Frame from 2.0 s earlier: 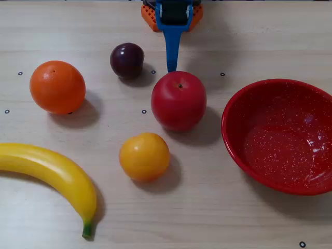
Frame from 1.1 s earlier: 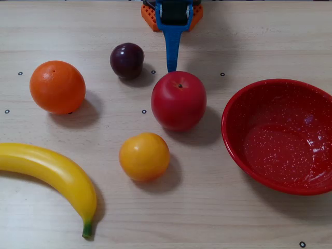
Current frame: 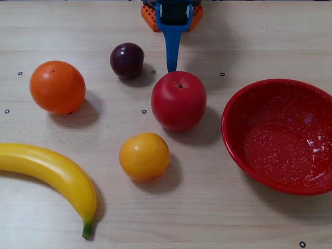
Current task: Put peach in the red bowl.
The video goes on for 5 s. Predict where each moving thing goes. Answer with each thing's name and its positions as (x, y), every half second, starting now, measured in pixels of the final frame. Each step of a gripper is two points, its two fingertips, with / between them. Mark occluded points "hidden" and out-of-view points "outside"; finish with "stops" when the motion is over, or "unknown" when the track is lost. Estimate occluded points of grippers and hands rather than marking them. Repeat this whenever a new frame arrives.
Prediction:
blue robot gripper: (172, 71)/(172, 73) (172, 71)/(172, 73) (166, 41)/(165, 39) outside (110, 17)/(109, 18) (95, 101)/(95, 103) (113, 85)/(126, 118) (121, 94)/(139, 132) (129, 102)/(153, 145) (133, 110)/(161, 155) (135, 123)/(165, 172)

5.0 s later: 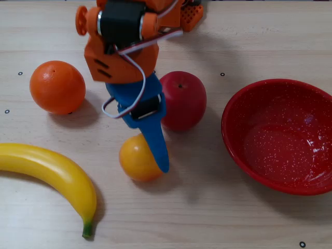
yellow peach: (144, 157) (144, 157) (144, 157) (144, 157) (144, 157) (144, 157) (144, 157) (144, 157) (145, 157) (140, 147) (123, 112)
blue robot gripper: (135, 123)/(165, 172) (134, 130)/(163, 180) (134, 135)/(163, 186) (134, 139)/(165, 189) (135, 141)/(165, 189) (135, 141)/(162, 187) (134, 141)/(160, 185) (134, 141)/(160, 184) (134, 142)/(162, 184) (128, 132)/(158, 175) (110, 102)/(140, 140)

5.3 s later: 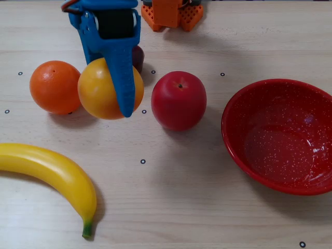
yellow peach: (110, 88) (174, 85) (237, 83) (300, 80) (284, 116) (282, 123) (290, 131) (305, 144) (312, 145) stops
blue robot gripper: (98, 81)/(128, 116) (154, 85)/(196, 106) (211, 90)/(264, 95) (268, 94)/(331, 85) (255, 120)/(320, 129) (256, 125)/(316, 137) (260, 125)/(328, 131) (269, 118)/(331, 106) (266, 99)/(291, 96) (239, 68)/(248, 66) (213, 44)/(217, 42)

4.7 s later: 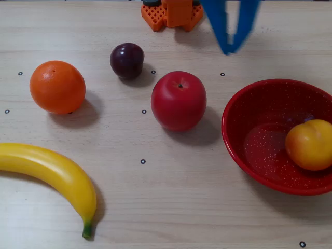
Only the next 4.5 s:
blue robot gripper: (226, 54)/(232, 52) (203, 37)/(207, 36) (181, 20)/(182, 19) (168, 20)/(167, 20) (169, 46)/(169, 46) (170, 71)/(170, 73) stops

